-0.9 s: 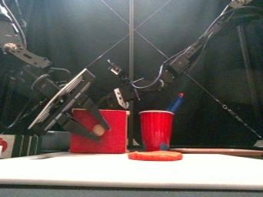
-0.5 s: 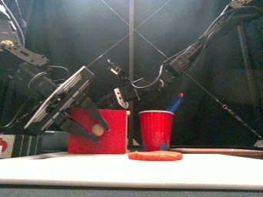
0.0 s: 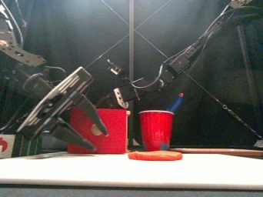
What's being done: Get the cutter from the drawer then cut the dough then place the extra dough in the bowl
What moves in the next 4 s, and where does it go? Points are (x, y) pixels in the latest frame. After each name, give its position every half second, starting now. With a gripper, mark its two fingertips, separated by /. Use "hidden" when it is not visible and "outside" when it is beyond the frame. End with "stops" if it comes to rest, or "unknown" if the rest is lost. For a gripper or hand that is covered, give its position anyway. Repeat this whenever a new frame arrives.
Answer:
left gripper: (107, 135)/(95, 150) (85, 104)/(70, 127) (80, 83)/(72, 100) (77, 71)/(74, 84) stops
right gripper: (88, 113)/(90, 111) (87, 113)/(88, 111) (91, 99)/(90, 96) (95, 95)/(93, 91) (97, 104)/(95, 100) (99, 113)/(98, 109) (112, 108)/(110, 104) (130, 95)/(128, 92) (149, 82)/(146, 79)

